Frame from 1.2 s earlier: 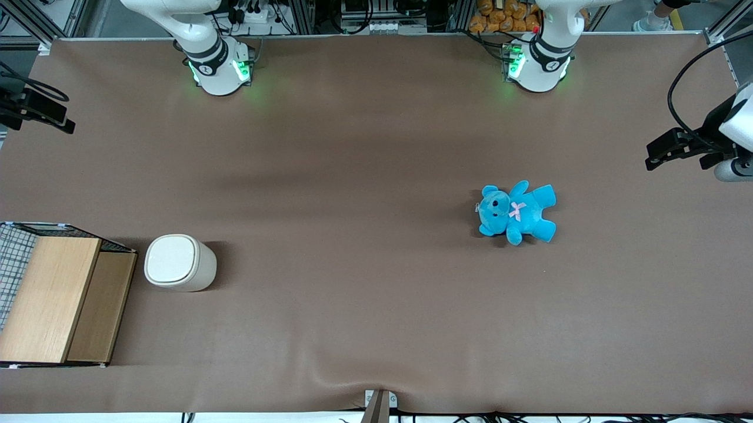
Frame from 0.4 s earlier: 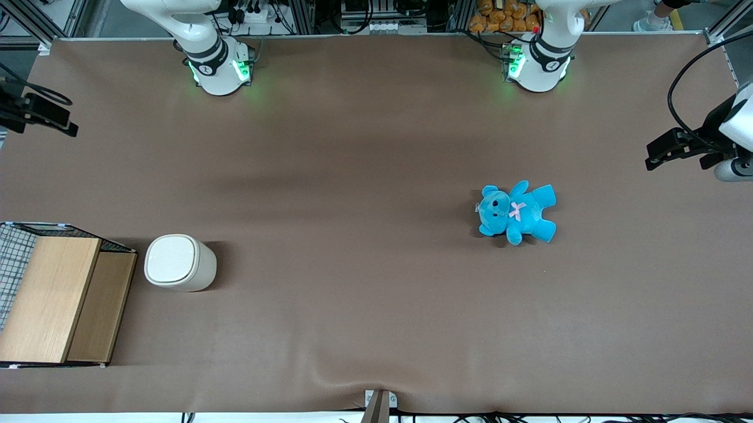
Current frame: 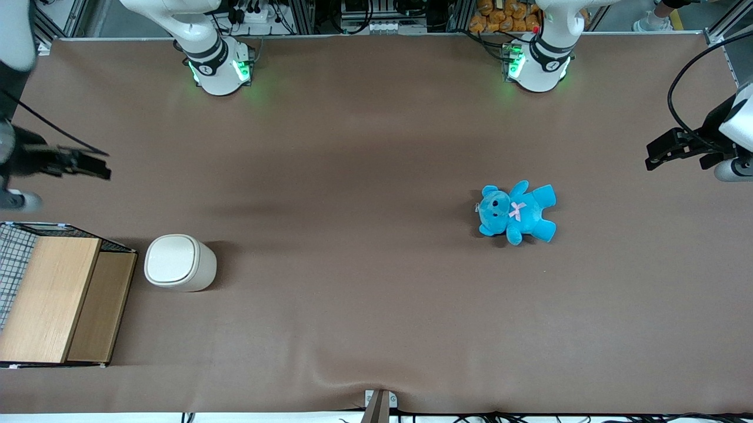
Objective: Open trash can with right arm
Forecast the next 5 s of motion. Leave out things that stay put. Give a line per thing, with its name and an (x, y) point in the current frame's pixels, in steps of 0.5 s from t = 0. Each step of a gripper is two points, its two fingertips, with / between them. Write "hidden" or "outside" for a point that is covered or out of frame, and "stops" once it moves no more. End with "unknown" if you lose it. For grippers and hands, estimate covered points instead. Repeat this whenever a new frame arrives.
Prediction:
gripper: (65, 173)/(109, 175) (90, 217)/(130, 219) (121, 243)/(134, 243) (146, 247)/(146, 247) (150, 249)/(151, 249) (153, 252)/(153, 252) (154, 252)/(154, 252) (153, 252)/(154, 252) (133, 250)/(134, 250) (99, 227)/(119, 228) (52, 186)/(97, 188)

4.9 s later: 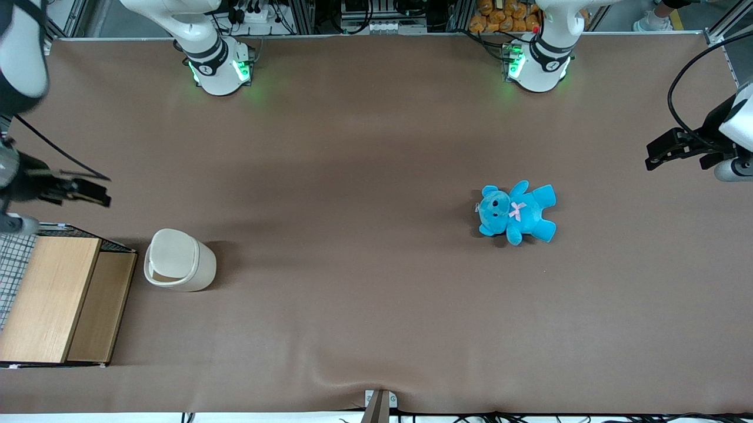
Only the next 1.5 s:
gripper: (66, 201)/(108, 203) (21, 137)/(69, 139) (14, 119)/(62, 123) (16, 119)/(64, 124)

